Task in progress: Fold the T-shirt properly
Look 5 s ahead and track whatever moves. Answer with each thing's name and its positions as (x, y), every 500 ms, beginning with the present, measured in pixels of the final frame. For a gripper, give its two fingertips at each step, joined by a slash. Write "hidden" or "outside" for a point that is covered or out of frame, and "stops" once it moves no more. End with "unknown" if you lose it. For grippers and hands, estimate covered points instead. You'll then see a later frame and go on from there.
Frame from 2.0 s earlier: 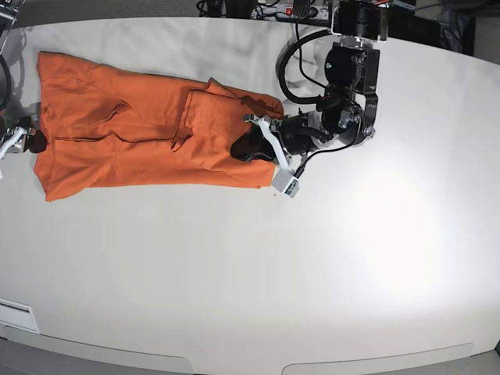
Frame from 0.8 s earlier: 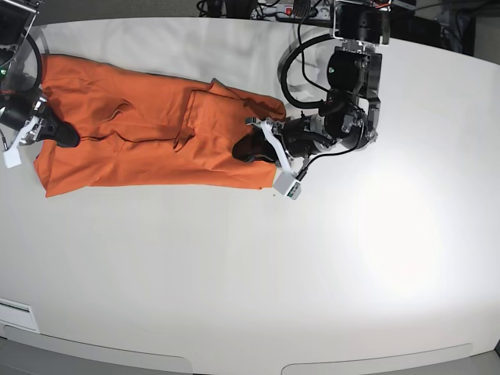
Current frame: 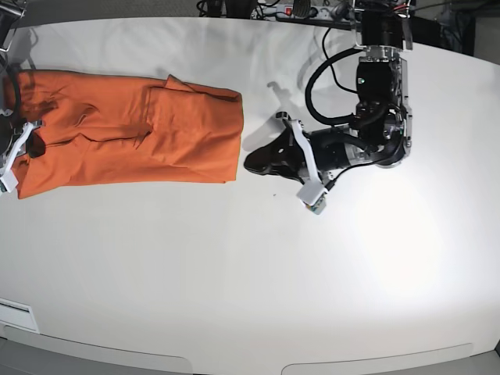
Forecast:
orange T-shirt: (120, 130) (115, 143) (147, 140) (155, 139) (164, 137) (167, 137) (168, 137) (168, 137) (169, 136) (171, 134) (177, 127)
robot's left gripper: (252, 168)/(251, 168) (322, 174)/(321, 174) (319, 153)/(318, 153) stops
robot's right gripper: (44, 156)/(42, 157) (61, 169)/(59, 170) (132, 161)/(130, 163) (191, 149)/(189, 150) (272, 121)/(254, 152) (199, 176)/(172, 202) (156, 149)/(130, 165) (162, 153)/(148, 162) (172, 142)/(171, 143) (191, 95)/(190, 96) (224, 72)/(223, 73)

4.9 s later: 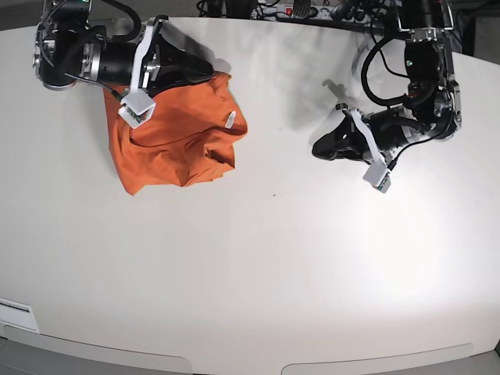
orange T-shirt: (172, 130) (198, 118) (205, 109) (205, 109) (206, 111) (208, 114) (210, 119) (210, 130) (211, 144) stops
robot's left gripper: (317, 155)/(317, 155) (317, 155)/(317, 155) (316, 155)/(316, 155) (316, 148)/(316, 147) (315, 141)/(315, 140) (315, 141)/(315, 140) (315, 141)/(315, 141) (315, 139)/(315, 139) (315, 139)/(315, 139) (304, 121)/(303, 121) (274, 89)/(274, 89)
robot's right gripper: (212, 75)/(211, 77) (269, 59)/(269, 61) (293, 100)/(277, 130) (260, 126)/(240, 163) (229, 156)/(213, 182) (221, 176)/(220, 178) (230, 211)/(229, 212) (217, 235)/(216, 237) (190, 255)/(189, 256) (171, 280)/(169, 281) (142, 183)/(141, 183)

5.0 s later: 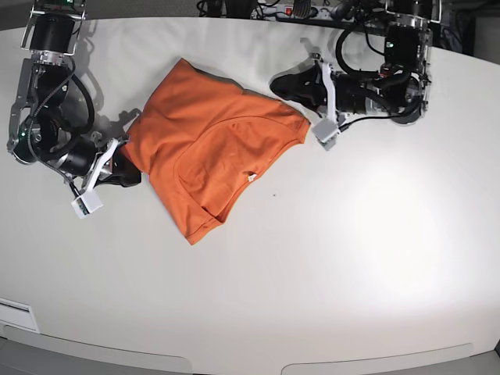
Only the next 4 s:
orange T-shirt: (211, 144) (205, 144) (192, 143) (186, 143) stops
robot's left gripper: (274, 89)/(274, 89) (274, 120)/(274, 119) (253, 161)/(253, 160) (266, 165)/(266, 165) (304, 113)/(304, 113) (359, 36)/(358, 36) outside outside (347, 16)/(347, 15)
robot's right gripper: (142, 183)/(141, 183) (146, 149)/(145, 149) (141, 103)/(140, 104) (92, 139)/(92, 139) (60, 93)/(59, 93) (60, 18)/(59, 19) outside outside (155, 4)/(155, 4)

